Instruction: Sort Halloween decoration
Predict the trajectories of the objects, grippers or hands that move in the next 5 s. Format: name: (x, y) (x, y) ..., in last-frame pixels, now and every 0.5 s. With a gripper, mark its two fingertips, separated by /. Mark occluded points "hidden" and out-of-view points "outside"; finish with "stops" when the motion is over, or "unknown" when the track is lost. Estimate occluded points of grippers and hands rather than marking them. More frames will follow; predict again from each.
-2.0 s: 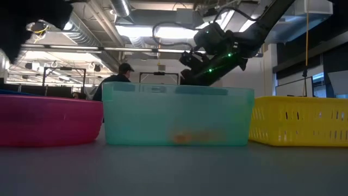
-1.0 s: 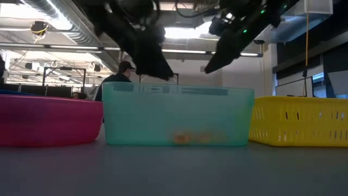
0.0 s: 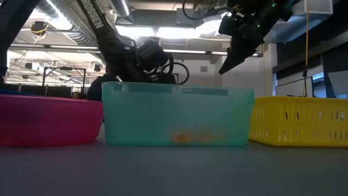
green Halloween decoration: hidden hidden hidden hidden (112, 51) (33, 42) hidden hidden hidden hidden hidden
robot's left gripper: (174, 127)/(177, 127) (176, 131)/(178, 131) (178, 131)/(178, 131) (176, 104)/(176, 104) (132, 58)/(132, 57) (7, 50)/(7, 48) outside (34, 65)/(37, 56) (156, 37)/(162, 27) (184, 75)/(189, 71) (179, 116)/(182, 116)

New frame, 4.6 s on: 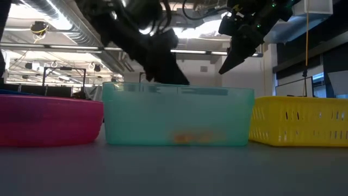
robot's left gripper: (184, 86)/(188, 83) (177, 119)/(179, 119) (175, 121)/(176, 121) (173, 134)/(174, 136) (172, 136)/(173, 137) (173, 137)/(173, 137) (170, 107)/(170, 107) (125, 77)/(125, 77) (46, 61)/(46, 61) (47, 79)/(43, 73) (48, 81)/(43, 71)
robot's right gripper: (222, 71)/(220, 73) (222, 71)/(221, 73) (222, 71)/(220, 73) (222, 71)/(221, 73) (222, 71)/(220, 73) (221, 71)/(220, 73) (221, 71)/(220, 73) (219, 69)/(218, 71) (219, 69)/(218, 71) (217, 67)/(217, 70) (200, 70)/(204, 77)

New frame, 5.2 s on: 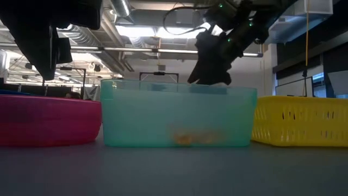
robot's left gripper: (48, 81)/(42, 71) (46, 81)/(43, 70) (48, 81)/(44, 71) (48, 81)/(44, 71) (58, 82)/(55, 73) (57, 82)/(55, 73) (57, 82)/(55, 73) (57, 82)/(55, 73) (57, 82)/(55, 73) (78, 82)/(78, 75) (129, 68)/(132, 62)
robot's right gripper: (190, 80)/(195, 87) (185, 110)/(191, 113) (183, 118)/(191, 123) (185, 120)/(194, 125) (183, 127)/(192, 132) (184, 129)/(193, 134) (185, 131)/(194, 135) (188, 132)/(191, 134) (187, 120)/(190, 122) (185, 66)/(186, 69) (245, 37)/(244, 43)

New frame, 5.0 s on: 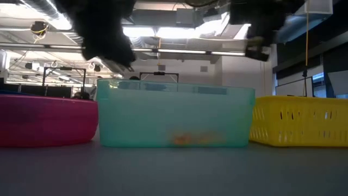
robot's left gripper: (129, 68)/(132, 62) (157, 57)/(160, 51) (158, 57)/(162, 52) (182, 36)/(186, 30) (183, 45)/(186, 41) (191, 77)/(193, 75) (176, 104)/(177, 103) (171, 121)/(171, 121) (167, 128)/(167, 128) stops
robot's right gripper: (245, 37)/(244, 43) outside outside outside outside outside outside/(347, 70) outside/(345, 69) stops

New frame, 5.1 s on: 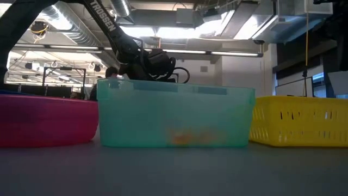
robot's left gripper: (168, 130)/(168, 130) (168, 130)/(168, 130) (178, 124)/(178, 124) (207, 97)/(208, 97) (242, 54)/(243, 53) (255, 40)/(255, 38) (261, 39)/(262, 38) (275, 63)/(276, 61) (282, 68)/(284, 66) (279, 70)/(286, 64) (253, 15)/(256, 12)
robot's right gripper: outside/(345, 69) outside/(345, 69) outside/(345, 69) outside/(345, 69) outside/(345, 69) outside/(345, 69) outside/(345, 69) outside/(345, 69) outside/(344, 68) outside/(344, 68) (338, 58)/(326, 61)

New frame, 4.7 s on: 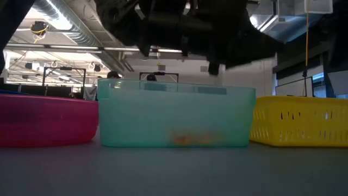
robot's left gripper: (278, 54)/(284, 48) outside outside outside (86, 17)/(86, 17) (79, 34)/(79, 34) (85, 33)/(85, 33) (89, 40)/(89, 40) (91, 44)/(91, 44) (91, 45)/(91, 45) (87, 60)/(87, 60)
robot's right gripper: outside/(335, 66) (319, 62)/(317, 62) (269, 16)/(269, 16) (282, 9)/(281, 9) (288, 14)/(288, 14) (290, 20)/(289, 20) (289, 17)/(289, 17) (292, 20)/(292, 20) (292, 19)/(291, 19) (280, 45)/(280, 45) (284, 69)/(284, 69)

